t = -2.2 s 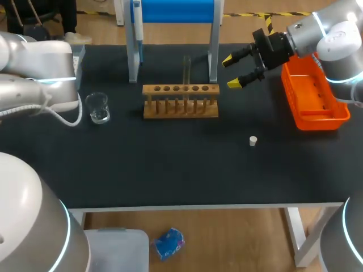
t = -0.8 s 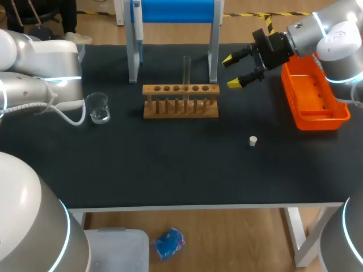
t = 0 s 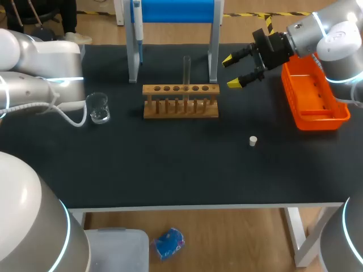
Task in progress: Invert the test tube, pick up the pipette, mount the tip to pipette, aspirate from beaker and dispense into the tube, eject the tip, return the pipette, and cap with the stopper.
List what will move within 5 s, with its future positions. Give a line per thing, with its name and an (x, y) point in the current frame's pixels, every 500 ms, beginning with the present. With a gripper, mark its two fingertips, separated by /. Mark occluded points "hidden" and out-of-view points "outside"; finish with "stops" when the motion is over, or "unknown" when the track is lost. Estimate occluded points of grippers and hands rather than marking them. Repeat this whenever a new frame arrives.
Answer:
translucent blue pipette tip: hidden hidden hidden hidden hidden hidden (88, 40) (99, 44) (113, 50) (126, 56) (149, 77)
robot's left gripper: (58, 57)/(63, 58) (59, 57)/(60, 57) (57, 49)/(59, 49) (54, 34)/(56, 34) (55, 25)/(57, 25) (73, 17)/(75, 18) (90, 30)/(91, 31) (86, 29)/(87, 30) (128, 47)/(128, 49) (130, 48)/(130, 50) (159, 76)/(159, 77)

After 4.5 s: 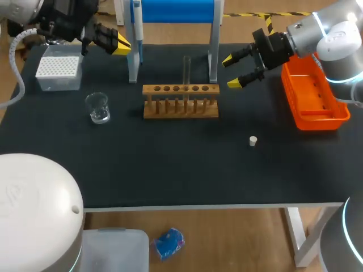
translucent blue pipette tip: (126, 56) (149, 77) (172, 98) (180, 97) (184, 96) stops
robot's left gripper: (130, 48)/(130, 50) (159, 76)/(159, 77) (180, 96)/(180, 98) (184, 89)/(184, 90) (186, 90)/(186, 92) (188, 87)/(188, 89) stops
robot's right gripper: (226, 85)/(222, 67) (226, 85)/(222, 67) (226, 85)/(222, 67) (226, 85)/(222, 67) (226, 85)/(222, 67) (226, 85)/(222, 67) (226, 85)/(222, 67) (226, 85)/(221, 67) (224, 95)/(215, 75) (218, 100)/(209, 79) (196, 107)/(185, 86)

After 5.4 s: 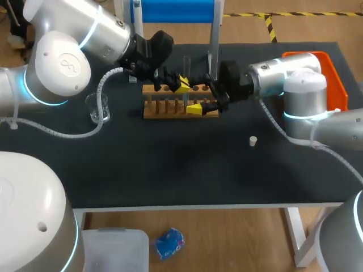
translucent blue pipette tip: (185, 96) (185, 96) (190, 96) (194, 96) (204, 98) (217, 103) (226, 106) stops
robot's left gripper: (188, 87)/(188, 89) (188, 87)/(188, 89) (187, 86)/(188, 87) (188, 84)/(189, 91) (187, 78)/(190, 99) (186, 78)/(190, 99) (186, 78)/(190, 99) (161, 57)/(171, 75) (130, 44)/(146, 56) (128, 41)/(146, 52) (130, 26)/(150, 35)
robot's right gripper: (185, 109)/(175, 89) (178, 102)/(172, 88) (174, 97)/(173, 96) (177, 96)/(176, 94) (200, 99)/(199, 98) (215, 108)/(215, 106) stops

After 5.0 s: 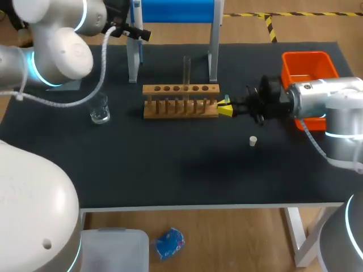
robot's left gripper: (130, 26)/(150, 35) (131, 18)/(155, 24) (131, 22)/(157, 26) (132, 16)/(159, 19) (133, 18)/(159, 19) (130, 15)/(156, 15) (127, 13)/(153, 13) (127, 12)/(153, 12) (126, 12)/(152, 11) (135, 13)/(142, 13) (135, 10)/(142, 10)

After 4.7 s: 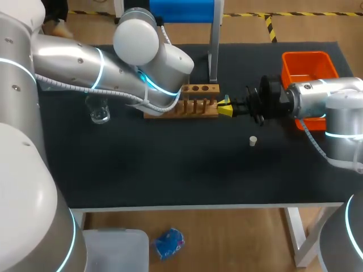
white and blue pipette: hidden hidden hidden hidden hidden (133, 8) (133, 22) (135, 27) (154, 36) (172, 44) (179, 43)
robot's left gripper: (135, 13)/(142, 13) (135, 5)/(142, 4) outside outside outside outside (139, 7)/(141, 11) (137, 8)/(138, 11) (156, 18)/(157, 23) (180, 34)/(181, 40) (190, 29)/(190, 35)

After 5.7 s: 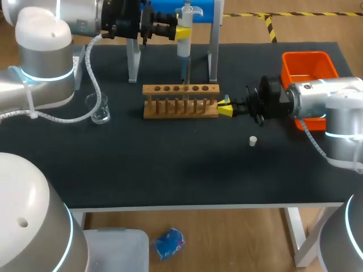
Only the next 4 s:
translucent blue pipette tip: (226, 106) (215, 102) (204, 98) (194, 94) (186, 91) stops
robot's right gripper: (215, 109)/(215, 108) (209, 103)/(208, 101) (195, 101)/(195, 100) (186, 98)/(186, 96) (177, 92)/(176, 90) stops

